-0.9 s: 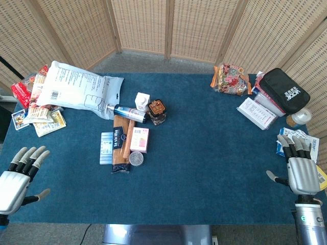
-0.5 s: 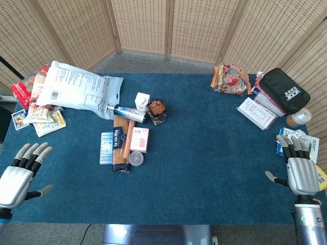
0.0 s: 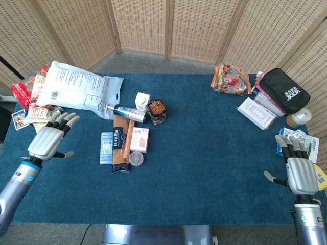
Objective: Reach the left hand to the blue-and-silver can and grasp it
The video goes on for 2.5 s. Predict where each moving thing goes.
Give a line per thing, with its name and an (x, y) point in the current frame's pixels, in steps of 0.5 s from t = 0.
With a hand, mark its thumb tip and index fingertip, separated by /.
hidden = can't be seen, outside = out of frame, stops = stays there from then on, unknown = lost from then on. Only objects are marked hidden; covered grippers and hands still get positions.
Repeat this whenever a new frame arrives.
blue-and-silver can: (128, 113) (128, 113) (128, 113) (129, 114) (129, 112) (119, 100)
left robot hand: (73, 153)/(79, 117) (105, 133)/(112, 100) (115, 126)/(125, 95) (124, 124)/(131, 103) (124, 119)/(131, 101) (111, 109)/(115, 88)

